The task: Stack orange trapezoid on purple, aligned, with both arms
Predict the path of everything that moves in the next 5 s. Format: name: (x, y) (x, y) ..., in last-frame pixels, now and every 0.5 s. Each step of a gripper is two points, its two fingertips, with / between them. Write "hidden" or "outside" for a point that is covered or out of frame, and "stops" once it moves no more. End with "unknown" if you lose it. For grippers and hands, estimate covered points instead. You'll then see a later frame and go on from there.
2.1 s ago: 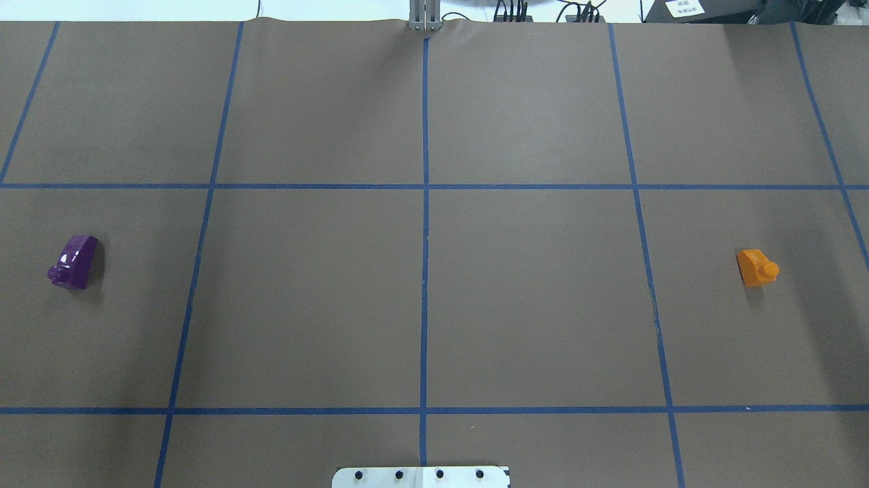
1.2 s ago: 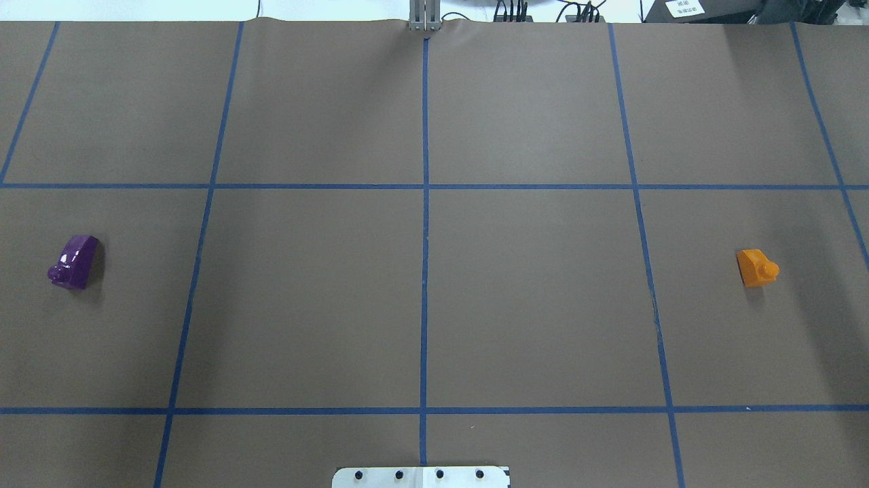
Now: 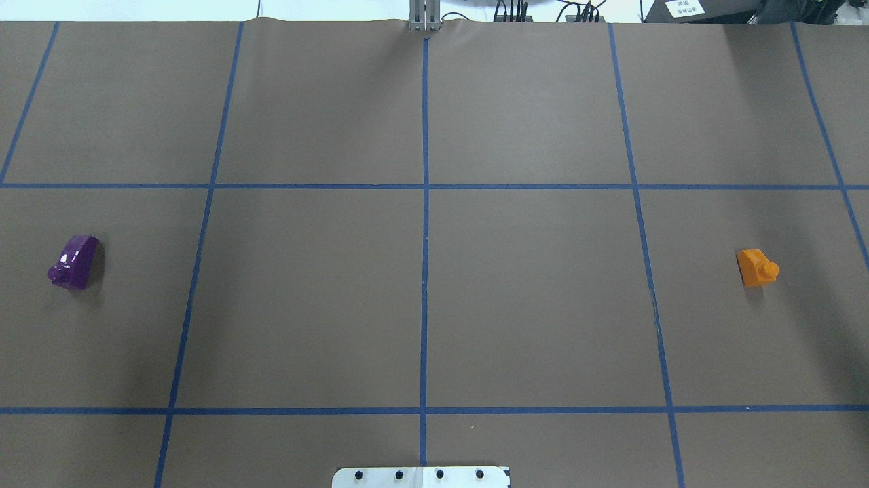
purple trapezoid block: (75, 262) (75, 262) (75, 262) (75, 262) (75, 262) (76, 262) (81, 258) (122, 239) (228, 234) (366, 271) (420, 280)
robot's left gripper: outside outside outside/(38, 239) (24, 255)/(74, 262) (40, 261)/(85, 269) (54, 264)/(81, 269) (62, 263)/(81, 266) (92, 240)/(112, 243) (219, 236)/(240, 237) (365, 283)/(387, 283) (412, 284)/(431, 283)

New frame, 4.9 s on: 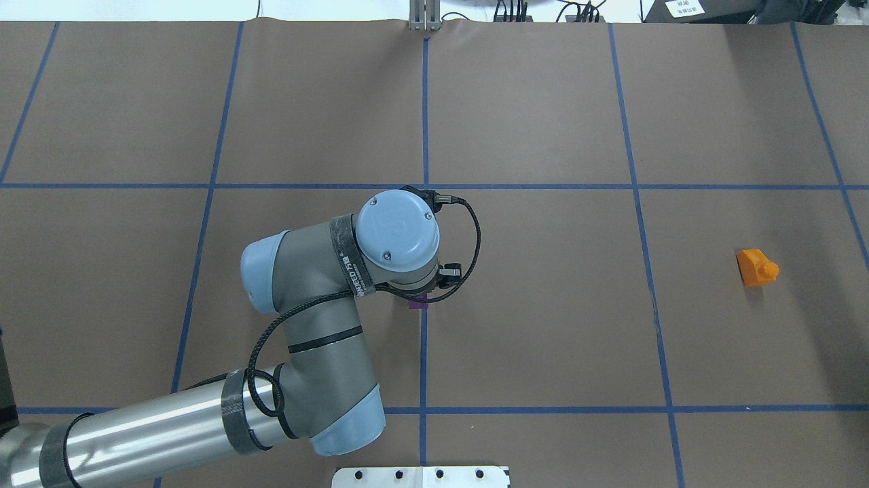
robot's left gripper: (407, 284)/(427, 284) (414, 284)/(433, 284) (414, 285)/(434, 285) (418, 283)/(438, 283) (419, 282)/(438, 283) (418, 281)/(437, 282) (418, 281)/(437, 282) (405, 278)/(450, 280) (356, 257)/(412, 265) (172, 219)/(230, 243) outside/(28, 174)
robot's right gripper: outside outside outside outside outside outside outside outside outside (835, 208)/outside (780, 247)/(832, 244)

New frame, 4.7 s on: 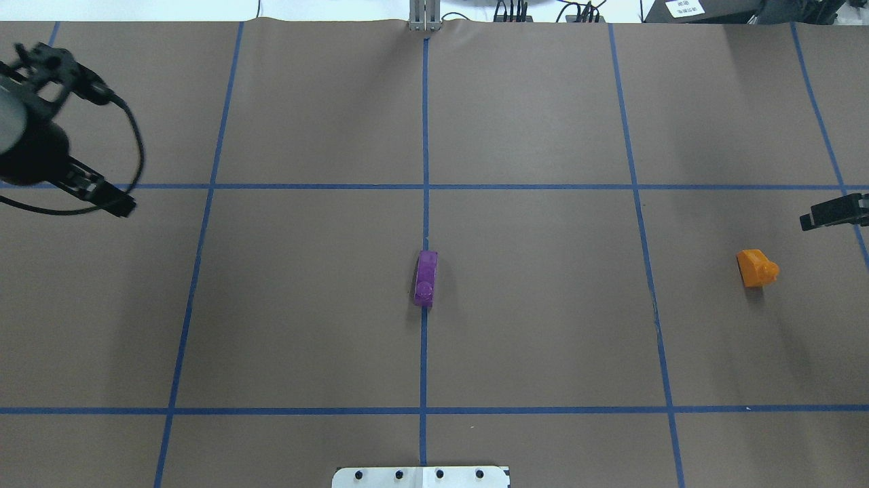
orange trapezoid block: (756, 267) (756, 267) (756, 267) (750, 265) (744, 263) (718, 255) (642, 230) (533, 234) (436, 256) (424, 267) (425, 274)
robot's left gripper: (83, 180)/(138, 212) outside outside outside outside outside outside outside outside stops
robot's right gripper: (804, 224)/(857, 220) (765, 260)/(815, 258) (747, 273)/(788, 272) (736, 270)/(766, 269) (740, 271)/(757, 270) (718, 258)/(734, 257) (654, 224)/(673, 224) (517, 235)/(537, 238) (423, 257)/(444, 261) (413, 268)/(433, 272) (413, 279)/(432, 282)

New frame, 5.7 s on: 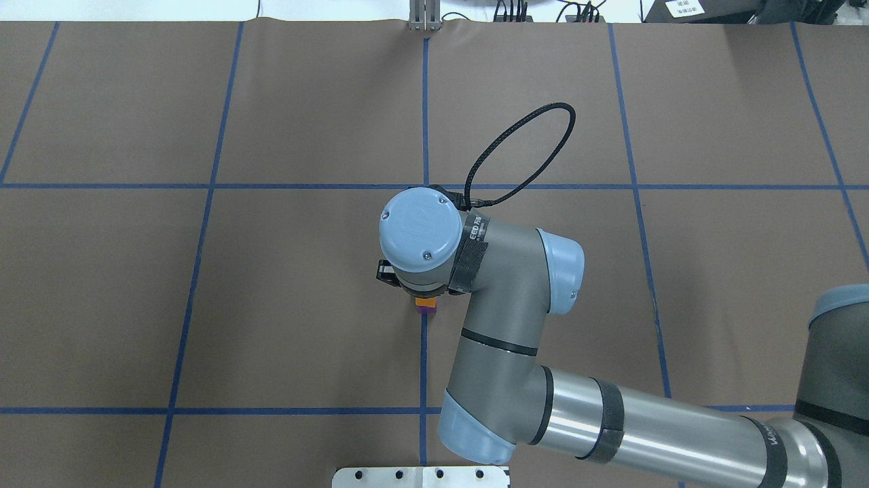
robot's right gripper: (415, 288)/(435, 291) (414, 293)/(434, 295) (416, 294)/(435, 295) (416, 296)/(435, 296) (415, 297)/(434, 296) (413, 302)/(433, 300) (409, 304)/(428, 302) (395, 305)/(446, 300) (410, 274)/(468, 272) (506, 202)/(566, 197) (673, 157)/(730, 141)

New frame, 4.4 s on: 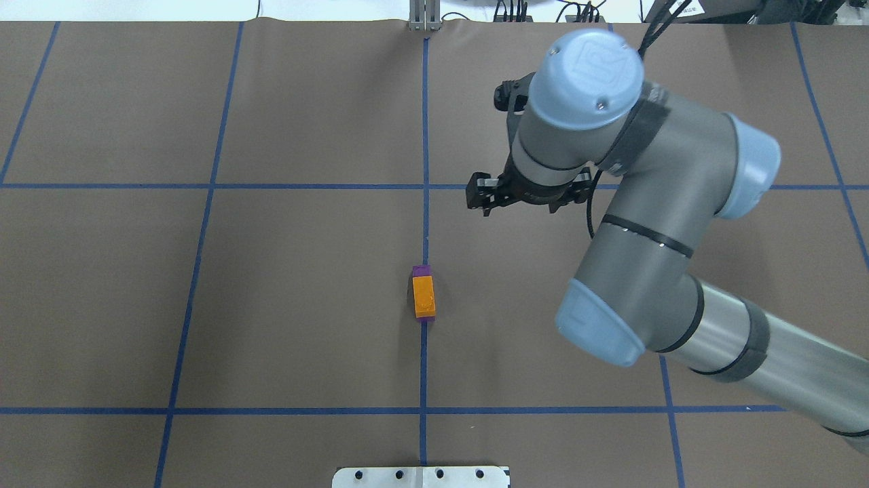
robot's right gripper: (491, 210)/(551, 206) (648, 160)/(705, 145) (866, 172)/outside outside outside outside stops

